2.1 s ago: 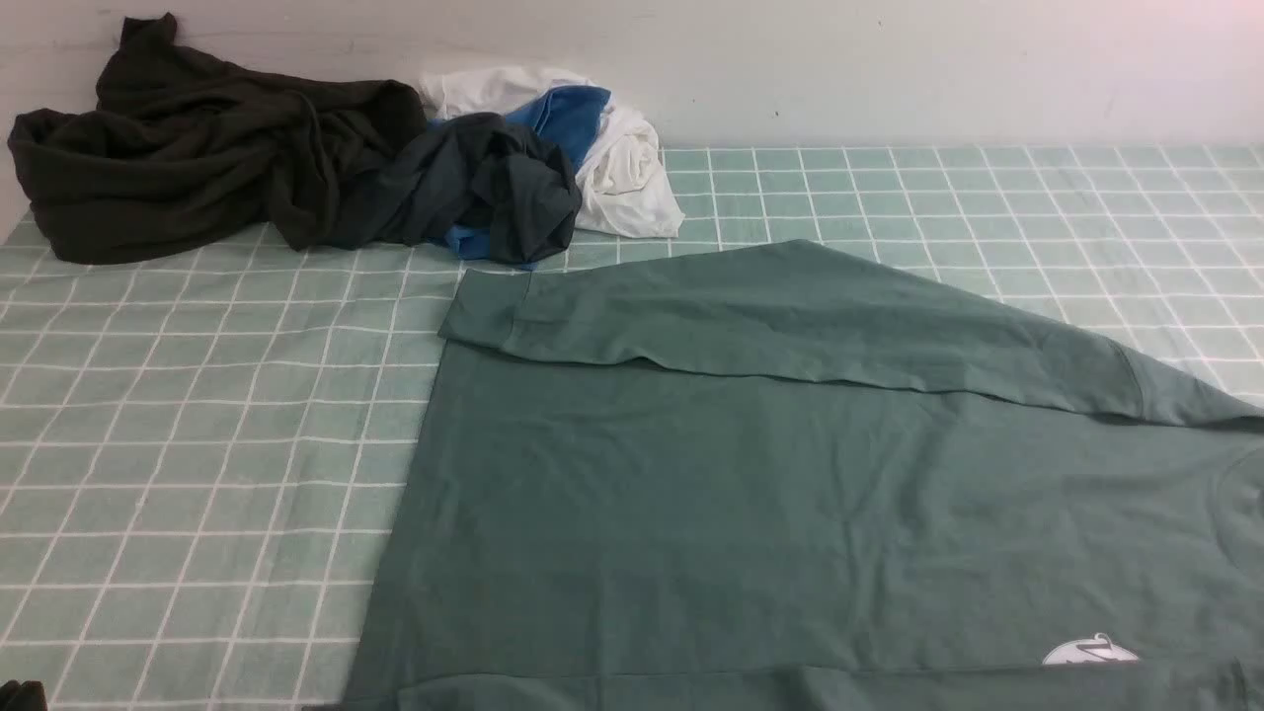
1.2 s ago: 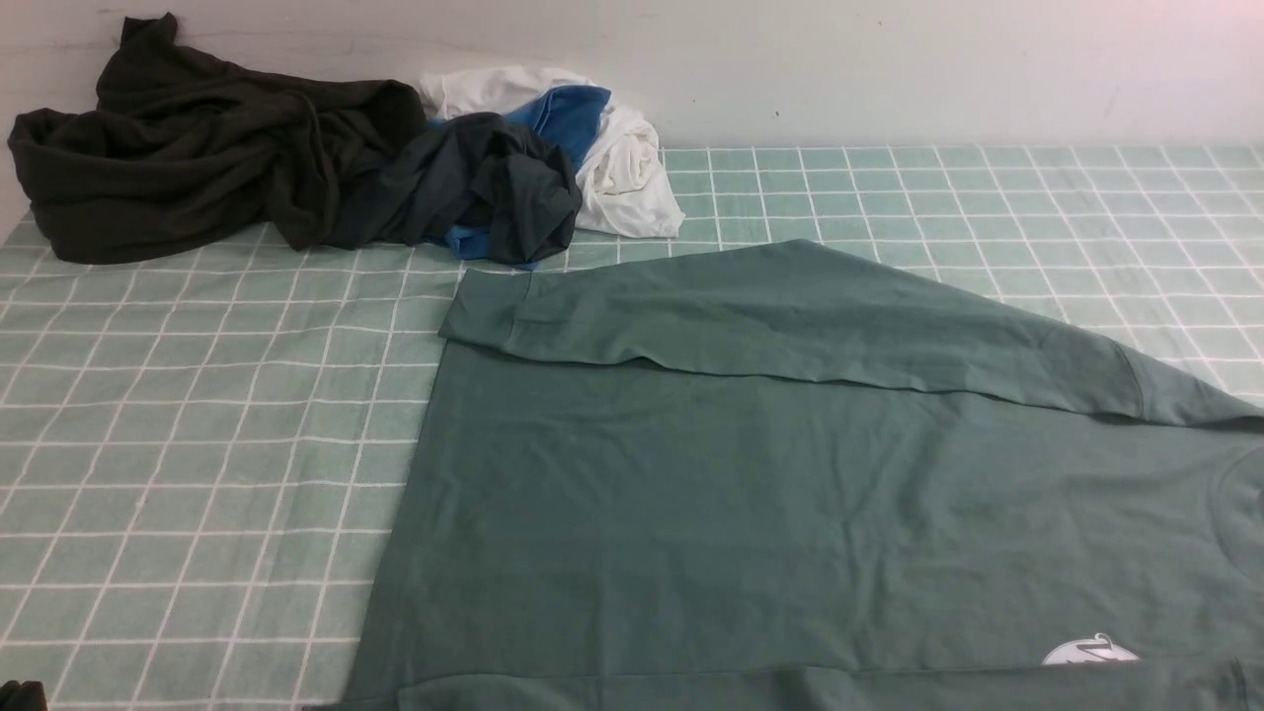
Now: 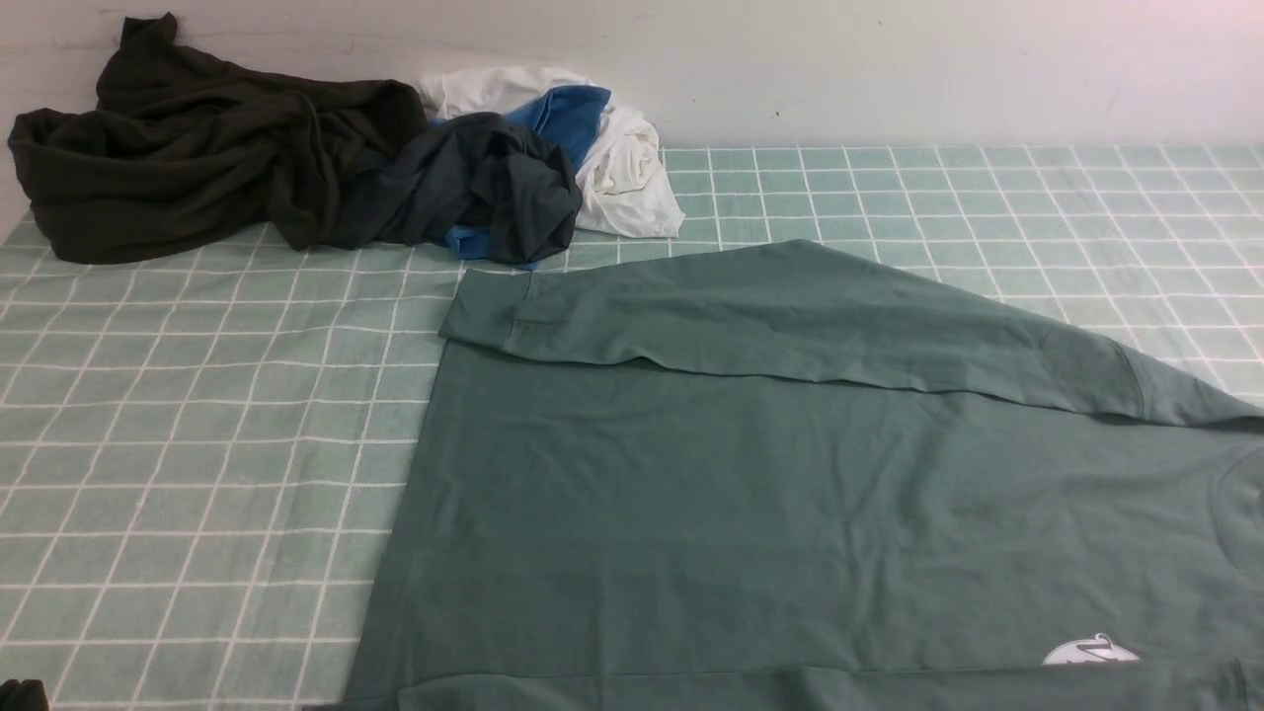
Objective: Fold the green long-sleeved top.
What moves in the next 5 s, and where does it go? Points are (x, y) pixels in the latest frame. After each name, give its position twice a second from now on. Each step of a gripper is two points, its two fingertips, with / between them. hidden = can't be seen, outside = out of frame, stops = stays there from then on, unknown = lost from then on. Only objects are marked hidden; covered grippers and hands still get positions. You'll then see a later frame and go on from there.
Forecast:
robot's left gripper: (29, 703)/(30, 703) (101, 670)/(101, 670) (65, 599)/(65, 599) (89, 472)/(89, 472) (352, 630)/(362, 644) (411, 666)/outside (433, 706)/(434, 708) (431, 594)/(431, 594) (460, 543)/(460, 543) (465, 553)/(465, 553) (522, 417)/(523, 418)
robot's right gripper: outside outside outside outside (1130, 690)/(1130, 690) outside outside (1219, 665)/(1229, 661) (1219, 664)/outside (1219, 662)/(1233, 662) outside

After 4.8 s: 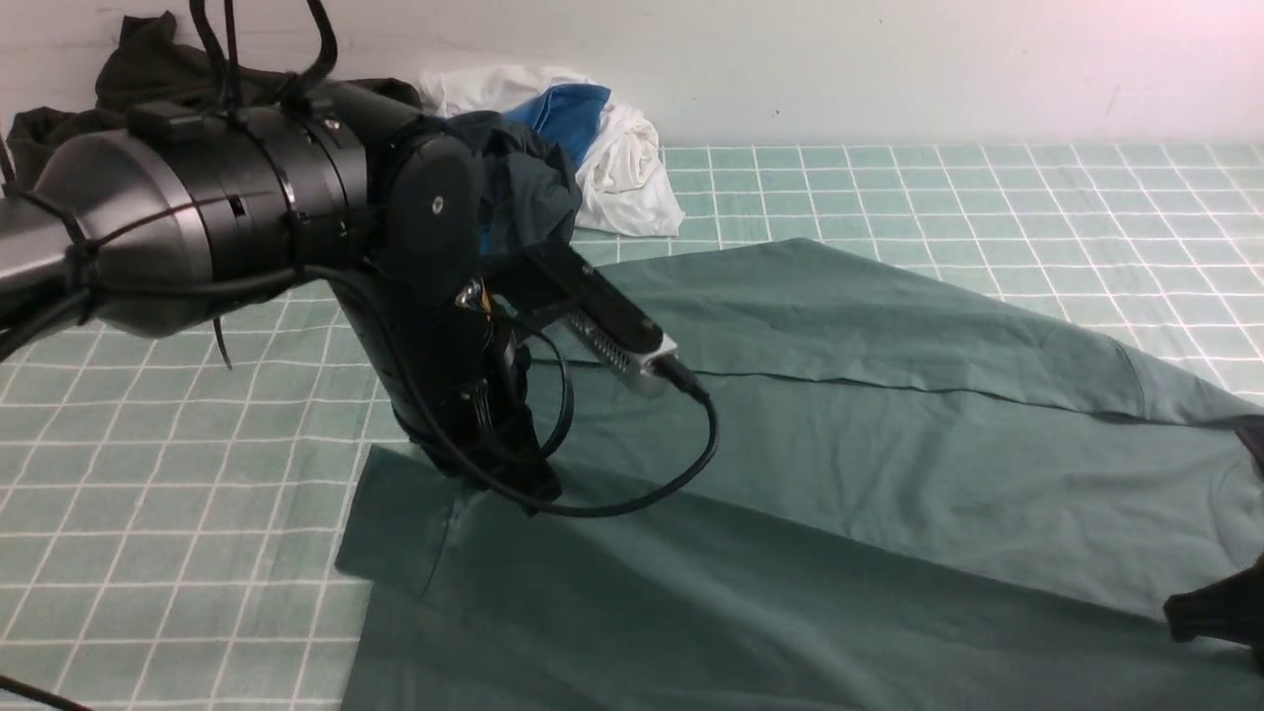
robot's left gripper: (488, 476)/(489, 476) (550, 393)/(570, 416) (434, 291)/(493, 304) (451, 332)/(495, 335) (458, 328)/(481, 330) (462, 316)/(476, 318) (494, 307)/(497, 307) (444, 318)/(448, 319) (371, 624)/(390, 630) outside outside
robot's right gripper: outside outside outside (1249, 562)/outside (1245, 563)/outside (1242, 559)/outside (1227, 554)/outside (1191, 528)/(1251, 534) (1097, 586)/(1149, 585) outside outside/(1149, 701)

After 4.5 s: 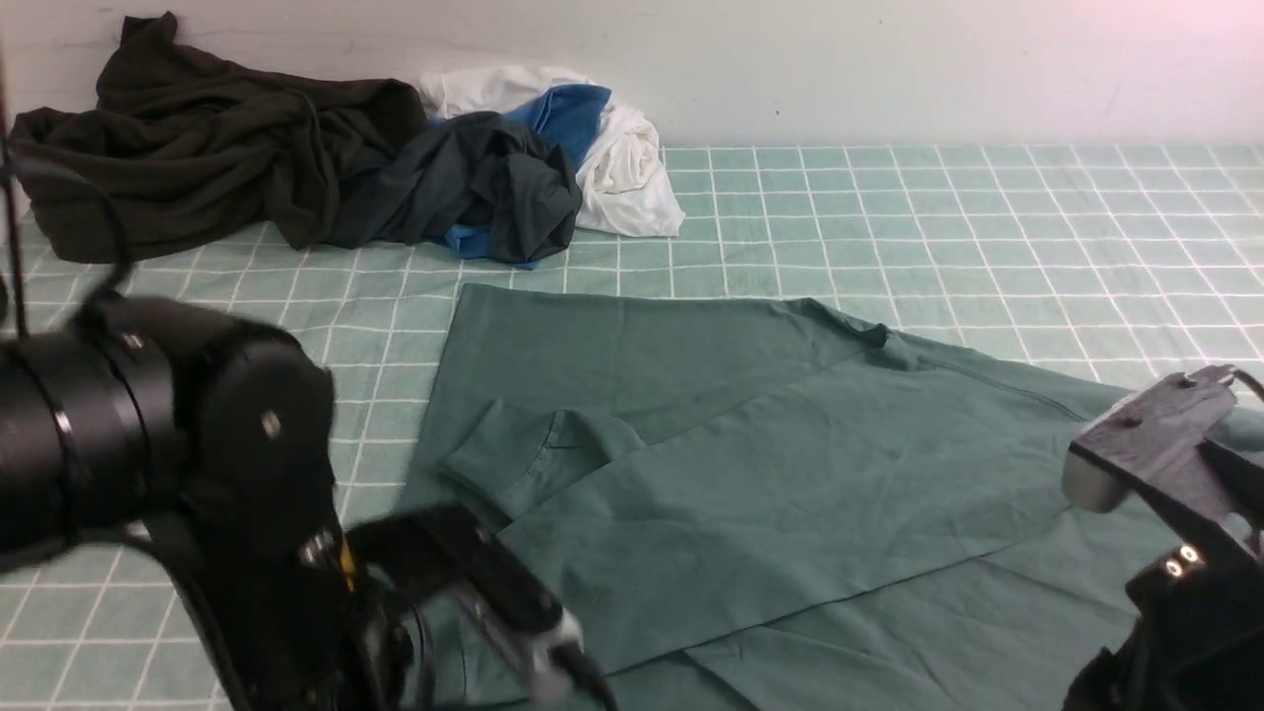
green long-sleeved top: (812, 531) (812, 531) (812, 531) (812, 531) (812, 531) (801, 536) (798, 537) (798, 537) (798, 537) (782, 547) (772, 553)
robot's right gripper: outside outside/(1147, 703) outside/(1160, 694) outside/(1162, 699) outside/(1164, 704) outside/(1148, 706) outside/(1120, 663) outside/(1120, 663) outside/(1124, 669) outside outside

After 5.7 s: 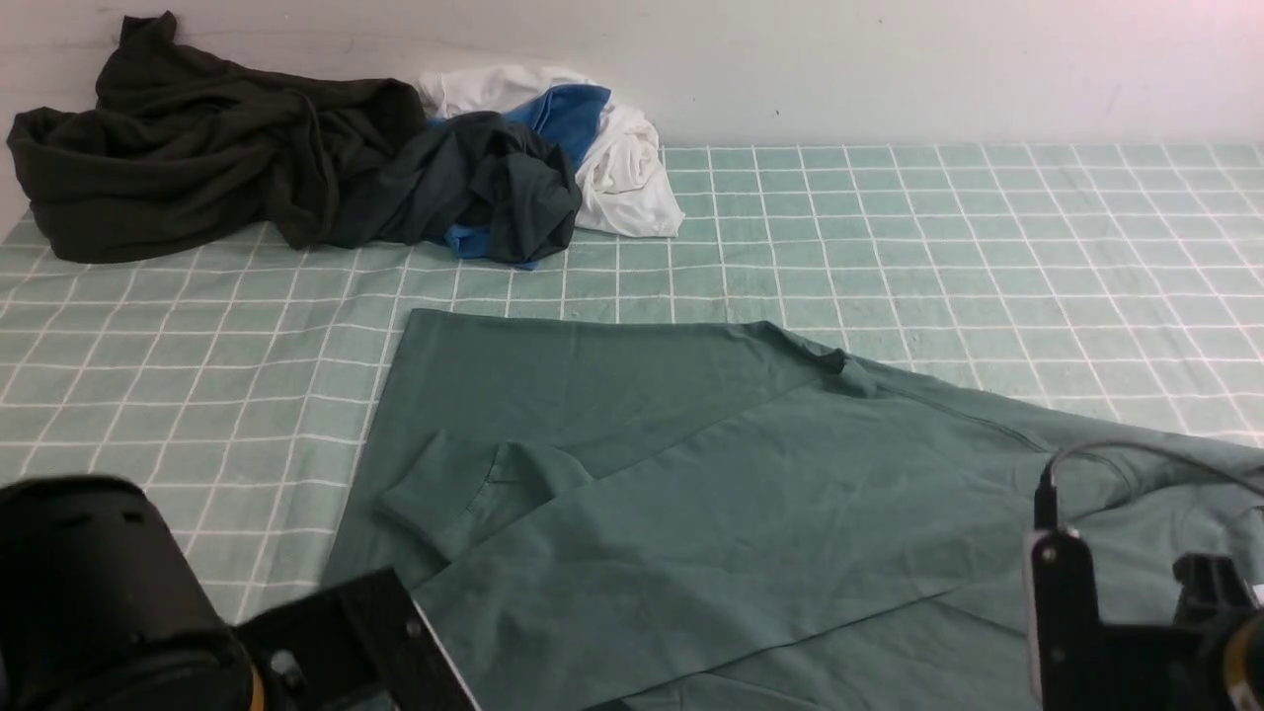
green long-sleeved top: (772, 553) (756, 492) (760, 490) (758, 490) (754, 494) (754, 494) (753, 494) (754, 482) (754, 439) (767, 428) (771, 435)
robot's left gripper: outside (292, 409)/(295, 412) (414, 396)/(416, 398) (364, 577)/(383, 604) (375, 604)/(420, 671) (349, 522)/(406, 576) (377, 596)/(415, 639) (392, 444)/(393, 445) (379, 248)/(380, 249) (397, 265)/(425, 283) (402, 221)/(434, 237)
robot's right gripper: outside (1101, 391)/(1103, 386) (1031, 387)/(1033, 383) (1006, 389)/(1009, 386) (1000, 400)/(1002, 396) (1001, 401)/(1003, 398) (1002, 403)/(1005, 400) (1007, 402)/(1010, 398) (1016, 328)/(1019, 325) (1019, 330)/(1049, 313) (856, 416)/(896, 397)

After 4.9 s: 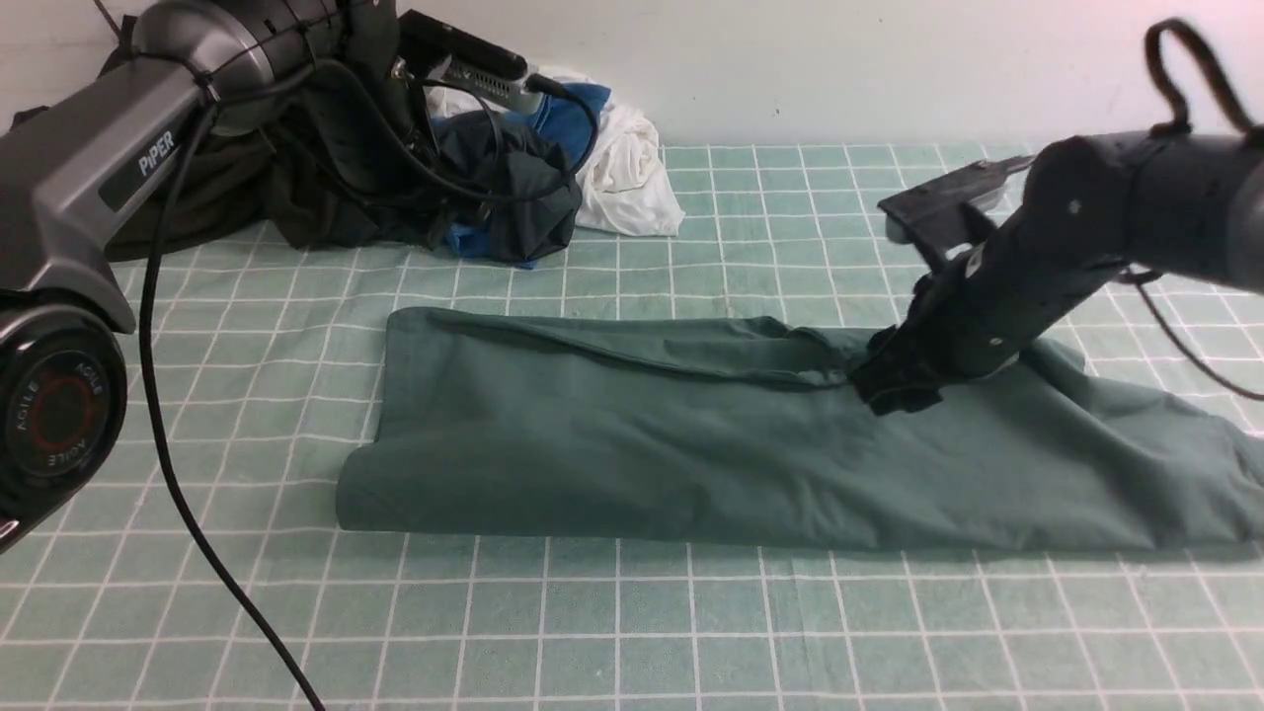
green long-sleeved top: (770, 436) (774, 429) (774, 434) (774, 434) (774, 434) (774, 434) (745, 436) (659, 435) (618, 442) stops
robot's left gripper: (395, 218)/(434, 237) (456, 264)/(456, 264) (436, 526)/(436, 526) (434, 528)/(434, 528) (434, 528)/(434, 528) (434, 527)/(434, 527) (364, 344)/(364, 344) (167, 182)/(167, 182) (9, 451)/(9, 451) outside outside
robot's right gripper: (876, 406)/(918, 387) (922, 264)/(960, 257) (1105, 392)/(1138, 386) (1170, 432)/(1204, 433) outside (1218, 499)/outside outside (671, 227)/(679, 223) (408, 371)/(454, 358) (607, 203)/(645, 178) (947, 248)/(948, 248)

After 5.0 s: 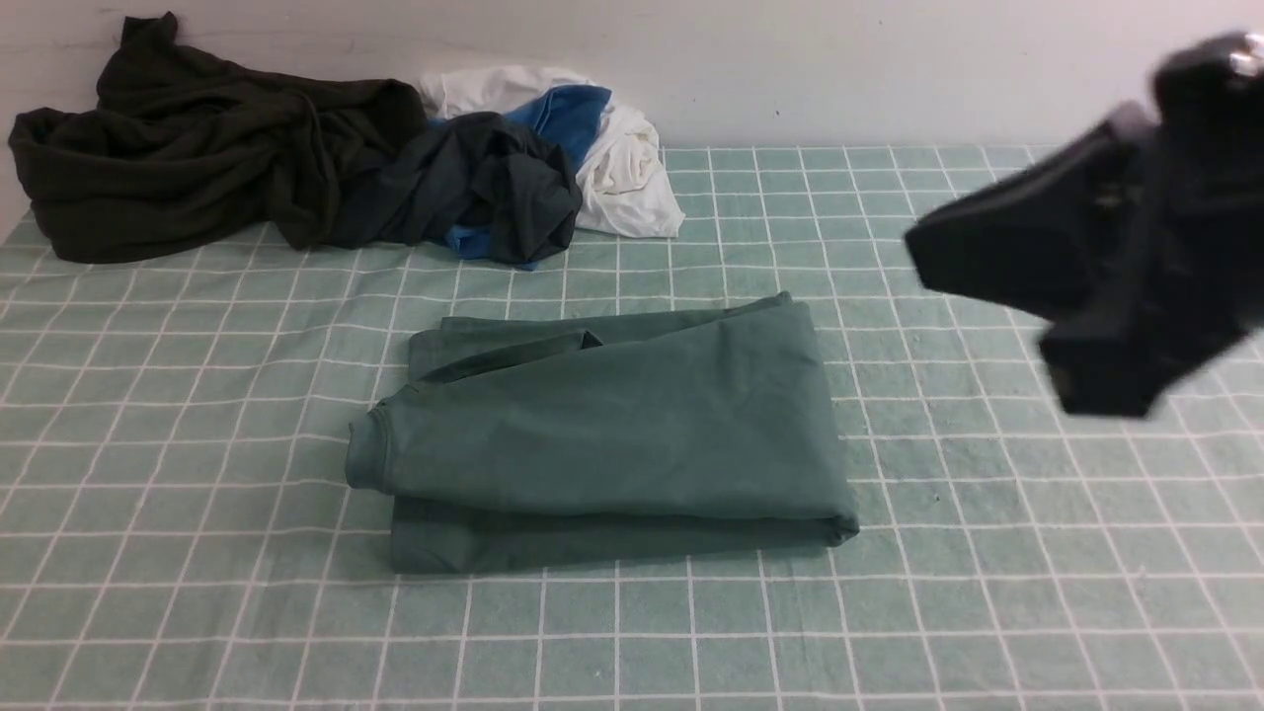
robot's left gripper: outside outside outside outside outside outside outside outside (15, 681)/(15, 681) (23, 706)/(23, 706) (23, 706)/(23, 706)
robot's right gripper: (947, 248)/(948, 248) outside outside outside outside outside stops

